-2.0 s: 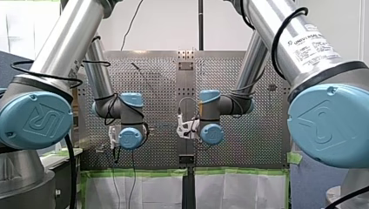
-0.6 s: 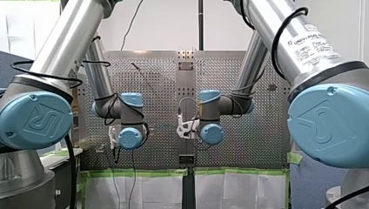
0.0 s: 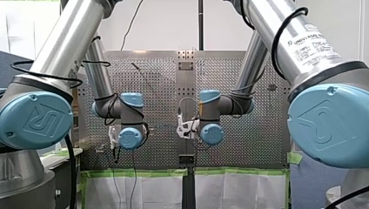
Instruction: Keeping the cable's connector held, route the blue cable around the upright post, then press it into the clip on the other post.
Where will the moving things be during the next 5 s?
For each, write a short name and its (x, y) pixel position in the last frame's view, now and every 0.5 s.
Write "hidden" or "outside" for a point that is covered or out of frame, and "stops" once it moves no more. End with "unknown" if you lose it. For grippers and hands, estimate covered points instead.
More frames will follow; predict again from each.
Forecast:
thin blue cable: (134, 165) (134, 165) (134, 165) (134, 165) (134, 165) (133, 164) (133, 164) (132, 158) (132, 148) (130, 139) (126, 132)
robot's left gripper: (145, 127) (145, 127) (145, 127) (145, 127) (145, 127) (145, 127) (145, 128) (144, 121) (142, 107) (137, 91) (132, 71)
robot's right gripper: (198, 123) (198, 123) (198, 123) (198, 123) (198, 123) (199, 137) (201, 149) (197, 134) (191, 110) (187, 84) (183, 74)

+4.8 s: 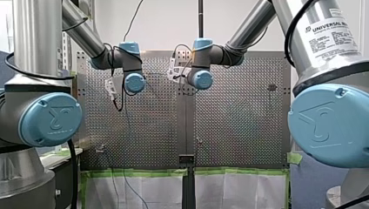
thin blue cable: (127, 134) (123, 129) (118, 125) (114, 122) (110, 121) (108, 123) (109, 125) (111, 126) (121, 130) (133, 133) (136, 130)
robot's left gripper: (135, 79) (130, 60) (126, 53) (122, 50) (118, 52) (123, 59) (122, 63) (126, 73) (129, 78) stops
robot's right gripper: (185, 73) (181, 70) (178, 59) (177, 51) (176, 57) (176, 63) (178, 65) (180, 72) (179, 88) (177, 93) (178, 106)

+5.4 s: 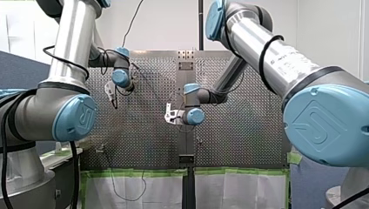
robot's right gripper: (179, 117) (180, 134) (181, 147) (187, 168) (192, 172) (202, 176) (211, 180) (216, 180) (221, 170) (222, 157) (220, 156)

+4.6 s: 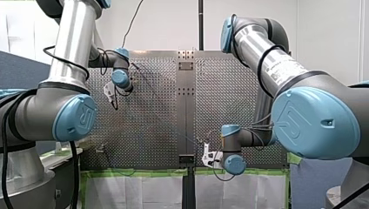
robot's left gripper: (131, 87) (129, 87) (130, 88) (126, 91) (126, 94) (124, 96) (121, 92) (121, 89) (121, 87) (122, 83) (126, 75)

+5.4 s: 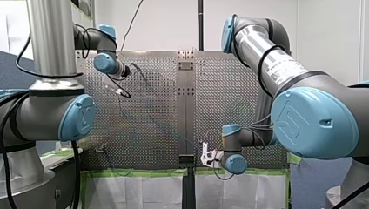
robot's left gripper: (127, 71) (125, 61) (130, 57) (128, 51) (129, 55) (129, 55) (130, 52) (129, 59) (129, 58) (129, 57) (139, 56)

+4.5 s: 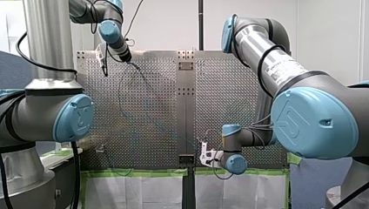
robot's left gripper: (129, 57) (139, 56) (150, 61) (155, 73) (155, 75) (151, 78) (149, 77) (149, 86) (148, 92) (145, 103) (146, 107)

